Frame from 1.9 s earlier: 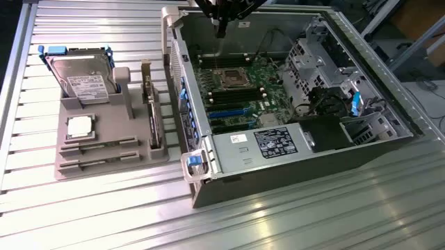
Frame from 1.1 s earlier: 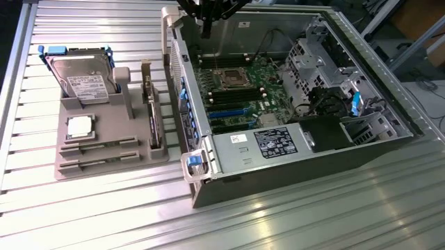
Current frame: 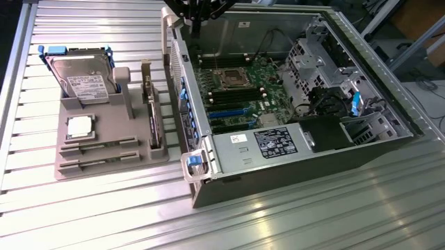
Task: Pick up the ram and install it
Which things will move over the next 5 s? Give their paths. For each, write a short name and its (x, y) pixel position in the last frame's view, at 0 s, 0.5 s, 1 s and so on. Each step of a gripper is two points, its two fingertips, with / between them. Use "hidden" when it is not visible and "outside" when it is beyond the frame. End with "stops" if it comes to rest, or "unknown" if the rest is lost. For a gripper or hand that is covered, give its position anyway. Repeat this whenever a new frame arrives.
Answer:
gripper: (197, 29)/(196, 29) (193, 29)/(192, 29) (188, 29)/(188, 29) (185, 29)/(185, 29) (182, 29)/(182, 29) (176, 29)/(175, 29) (168, 30)/(168, 30) (162, 30)/(161, 30) (154, 30)/(154, 30) (147, 30)/(146, 30) (138, 30)/(137, 30)

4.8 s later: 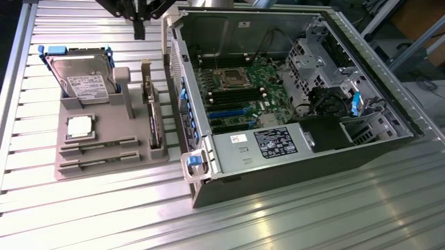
gripper: (142, 30)/(142, 30) (132, 30)/(131, 30) (122, 30)/(121, 30) (111, 30)/(111, 30) (106, 30)/(105, 30) (97, 31)/(96, 31) (84, 31)/(83, 31) (72, 31)/(72, 31) (72, 32)/(71, 32) (72, 37)/(71, 37) (72, 39)/(71, 39)

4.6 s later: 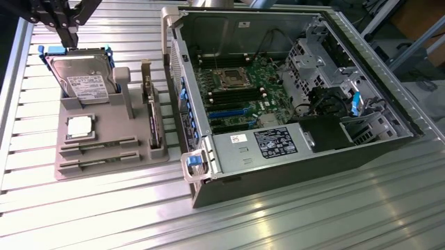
gripper: (72, 38)/(71, 38) (72, 39)/(71, 39) (72, 41)/(71, 41) (71, 43)/(71, 43) (71, 46)/(71, 46) (71, 51)/(71, 51) (71, 55)/(71, 55) (71, 60)/(70, 60) (71, 65)/(71, 65) (75, 69)/(75, 69) (78, 74)/(77, 74)

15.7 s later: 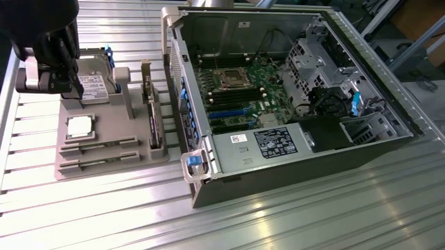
gripper: (74, 90)/(73, 90) (73, 90)/(73, 90) (73, 90)/(73, 91) (75, 82)/(72, 98) (77, 86)/(74, 102) (79, 89)/(77, 105) (80, 91)/(78, 107) (81, 92)/(80, 108) (83, 94)/(81, 110) (84, 96)/(83, 112) (85, 98)/(84, 114)

